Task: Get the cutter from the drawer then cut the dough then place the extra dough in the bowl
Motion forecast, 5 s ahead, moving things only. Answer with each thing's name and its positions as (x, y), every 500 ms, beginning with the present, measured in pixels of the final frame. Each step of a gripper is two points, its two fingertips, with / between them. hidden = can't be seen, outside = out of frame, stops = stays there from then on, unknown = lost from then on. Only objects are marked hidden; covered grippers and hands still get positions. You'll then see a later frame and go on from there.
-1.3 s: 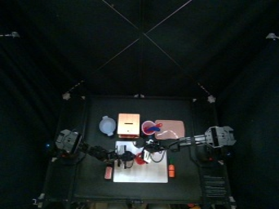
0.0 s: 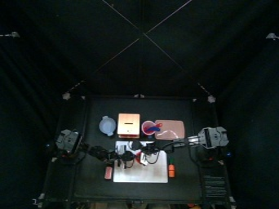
red dough cutter: (140, 157) (145, 154) (150, 150) (152, 150) (153, 151) (153, 151) (151, 153) (150, 154) stops
right gripper: (139, 154)/(140, 159) (143, 152)/(145, 157) (147, 152)/(148, 156) (148, 152)/(149, 156) (149, 153)/(149, 156) (149, 153)/(149, 156) (150, 153)/(150, 155) (150, 152)/(150, 154) (152, 152)/(152, 153) (152, 151)/(153, 153) (149, 152)/(150, 155)

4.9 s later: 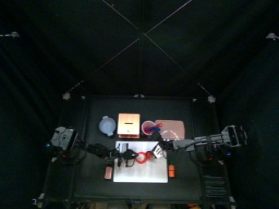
red dough: (141, 158) (141, 158) (141, 158) (141, 158) (141, 158) (141, 158) (141, 158) (141, 158) (140, 159) (127, 146) (114, 132)
red dough cutter: (149, 154) (149, 154) (149, 154) (150, 154) (153, 152) (156, 151) stops
left gripper: (139, 154)/(139, 155) (139, 154)/(139, 155) (139, 154)/(139, 155) (139, 154)/(139, 155) (139, 154)/(139, 155) (140, 153)/(139, 156) (142, 150)/(140, 159) (143, 153)/(142, 159) (140, 155)/(140, 157) (127, 142)/(126, 144) (113, 130)/(113, 131)

